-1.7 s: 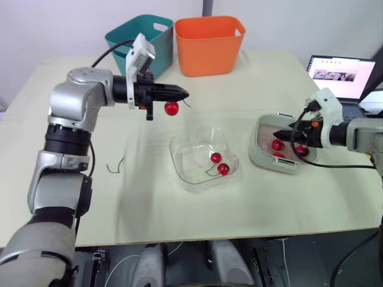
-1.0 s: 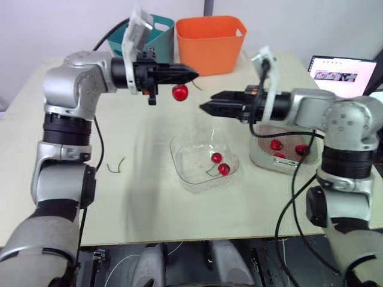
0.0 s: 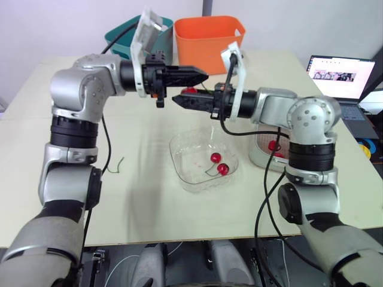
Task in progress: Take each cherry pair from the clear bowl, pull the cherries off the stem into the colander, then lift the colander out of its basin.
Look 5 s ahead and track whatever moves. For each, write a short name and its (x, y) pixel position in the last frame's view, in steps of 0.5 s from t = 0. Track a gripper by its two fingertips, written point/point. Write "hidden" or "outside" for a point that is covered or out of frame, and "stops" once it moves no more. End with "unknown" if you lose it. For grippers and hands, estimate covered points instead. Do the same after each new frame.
red cherry: (189, 94) (199, 103) (209, 112) (245, 119) (288, 124) hidden hidden hidden hidden (281, 145) (280, 147)
red cherry: (274, 146) (274, 147) (274, 148) (273, 148) (272, 148) hidden hidden hidden hidden (266, 150) (267, 150)
green forked cherry stem: (199, 83) (196, 84) (192, 84) (187, 91) (177, 102) (148, 120) (120, 139) (115, 148) (116, 156) (117, 161) hidden
left gripper: (209, 77)/(203, 73) (205, 76)/(199, 73) (201, 76)/(195, 73) (195, 83)/(191, 80) (184, 96)/(180, 93) (154, 114)/(150, 111) (123, 132)/(120, 130) (131, 135)/(126, 125) (148, 134)/(142, 114) (161, 138)/(156, 110) (163, 161)/(161, 130)
right gripper: (172, 98)/(181, 94) (183, 107)/(192, 102) (195, 117)/(203, 111) (232, 123)/(240, 118) (267, 130)/(275, 123) (221, 144)/(229, 131) (175, 159)/(183, 138) (186, 155)/(193, 132) (211, 148)/(218, 123) (230, 144)/(234, 119) (227, 154)/(221, 136)

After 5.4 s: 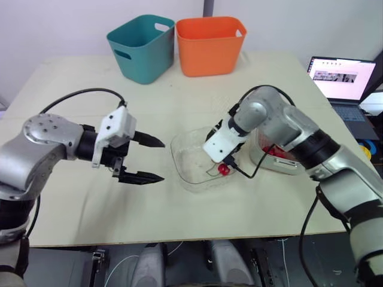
red cherry: hidden hidden hidden hidden (216, 91) (217, 67) (215, 69) (212, 72) (213, 71) (209, 81) (213, 99)
red cherry: (223, 169) (225, 168) (226, 168) (217, 144) (203, 108) (201, 77) (199, 82) (195, 86) (193, 86) (189, 93) (190, 107)
green forked cherry stem: (211, 170) (213, 171) (214, 171) (209, 139) (200, 91) (202, 56) (199, 62) (195, 66) (193, 66) (190, 75) (192, 89)
left gripper: (165, 179)/(166, 146) (169, 176)/(169, 143) (174, 172)/(172, 140) (170, 143)/(165, 113) (162, 100)/(154, 74) (193, 57)/(181, 42) (210, 56)/(198, 47) (210, 55)/(204, 51) (207, 58)/(201, 55) (205, 66)/(199, 62) (209, 84)/(204, 79)
right gripper: (225, 161)/(211, 149) (224, 161)/(212, 152) (223, 161)/(214, 154) (218, 136)/(215, 127) (212, 97)/(217, 85) (209, 71)/(219, 62) (208, 73)/(217, 64) (205, 76)/(214, 66) (209, 79)/(220, 65) (215, 100)/(232, 73) (206, 106)/(216, 86)

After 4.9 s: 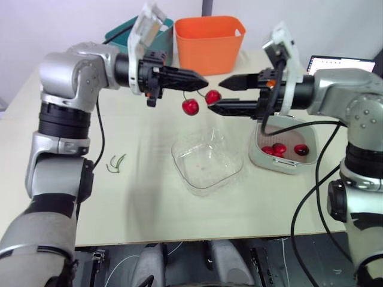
red cherry: (279, 148) (280, 148) (279, 148) (279, 148) (279, 148) (279, 148) (281, 149) (282, 149) (282, 149) (287, 152) (286, 152)
red cherry: (213, 97) (212, 103) (212, 106) (212, 104) (212, 100) (214, 116) (232, 122) (257, 113) hidden (264, 128) (264, 128)
red cherry: (190, 107) (191, 109) (191, 109) (191, 107) (190, 104) (189, 98) (186, 98) (181, 109) (179, 114) (182, 99) (188, 100)
green forked cherry stem: (191, 89) (192, 91) (192, 92) (192, 91) (192, 89) (193, 82) (191, 82) (185, 96) (183, 102) (186, 85) (192, 85)
left gripper: (209, 84)/(203, 79) (209, 86)/(204, 81) (209, 87)/(204, 82) (209, 85)/(204, 80) (209, 83)/(204, 79) (208, 74)/(202, 69) (204, 74)/(198, 69) (197, 90)/(192, 86) (195, 96)/(190, 92) (198, 78)/(193, 74) (204, 77)/(199, 73)
right gripper: (207, 106)/(218, 84) (201, 104)/(206, 92) (198, 104)/(202, 97) (198, 106)/(202, 97) (198, 107)/(202, 97) (201, 124)/(204, 115) (219, 129)/(223, 121) (255, 122)/(263, 115) (267, 121)/(280, 112) (230, 108)/(243, 95) (193, 115)/(203, 102)

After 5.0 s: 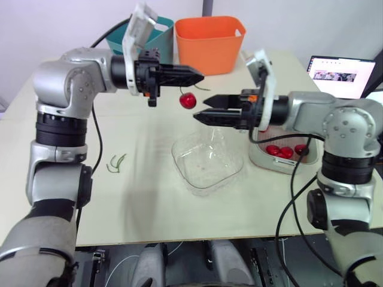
red cherry: (188, 100) (193, 102) (192, 113) (205, 120) (262, 124) (287, 132) hidden hidden hidden hidden hidden
green forked cherry stem: (192, 85) (197, 86) (197, 87) (187, 89) (168, 101) (156, 108) (134, 133) (99, 175) stops
left gripper: (204, 77)/(199, 73) (211, 80)/(206, 75) (210, 78)/(205, 74) (199, 80)/(194, 76) (178, 94)/(173, 90) (166, 101)/(161, 98) (141, 125)/(137, 122) (105, 166)/(101, 164) (95, 157)/(80, 150) (139, 109)/(126, 87) (160, 130)/(157, 101)
right gripper: (193, 115)/(203, 102) (174, 112)/(189, 97) (177, 120)/(184, 111) (191, 124)/(195, 118) (249, 127)/(254, 122) (278, 127)/(291, 119) (235, 143)/(248, 125) (168, 172)/(173, 141) (174, 167)/(179, 139) (226, 120)/(238, 97) (271, 152)/(279, 124)

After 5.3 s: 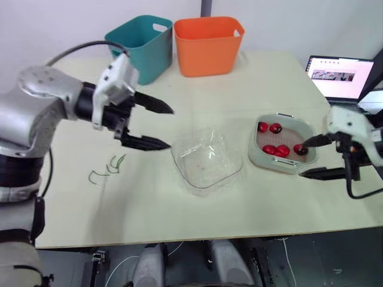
red cherry: (282, 151) (284, 151) (282, 151) (281, 151) (286, 142) (292, 133) hidden hidden hidden (222, 121) (222, 126)
red cherry: (263, 127) (264, 127) (264, 127) (264, 127) (267, 116) (271, 106) (266, 93) (255, 75) (234, 76) (203, 102) (203, 110)
red cherry: (275, 128) (276, 128) (276, 128) (276, 128) (280, 116) (285, 107) (279, 94) (268, 77) (246, 77) (214, 101) (215, 108)
red cherry: (269, 150) (270, 150) (268, 149) (268, 148) (273, 138) (278, 128) hidden hidden hidden (210, 118) (211, 124)
dark red cherry: (301, 150) hidden hidden (301, 149) (305, 138) (311, 129) (305, 118) (292, 103) (284, 94) hidden hidden
pale green colander: (283, 143) (283, 143) (283, 143) (284, 141) (289, 128) (295, 118) (290, 105) (280, 86) (257, 86) (223, 108) (223, 114)
left gripper: (171, 146)/(174, 112) (187, 173)/(190, 137) (189, 171)/(191, 134) (189, 168)/(190, 132) (184, 158)/(183, 125) (179, 148)/(177, 118) (175, 138)/(172, 109) (172, 125)/(165, 98) (166, 122)/(158, 96) (159, 129)/(149, 105) (157, 129)/(145, 105)
right gripper: (298, 174)/(302, 144) (285, 176)/(287, 154) (282, 170)/(284, 156) (282, 165)/(285, 156) (290, 153)/(293, 144) (296, 144)/(300, 134) (291, 132)/(295, 121) (279, 115)/(284, 103) (255, 112)/(260, 101) (223, 129)/(225, 119) (224, 135)/(224, 120)

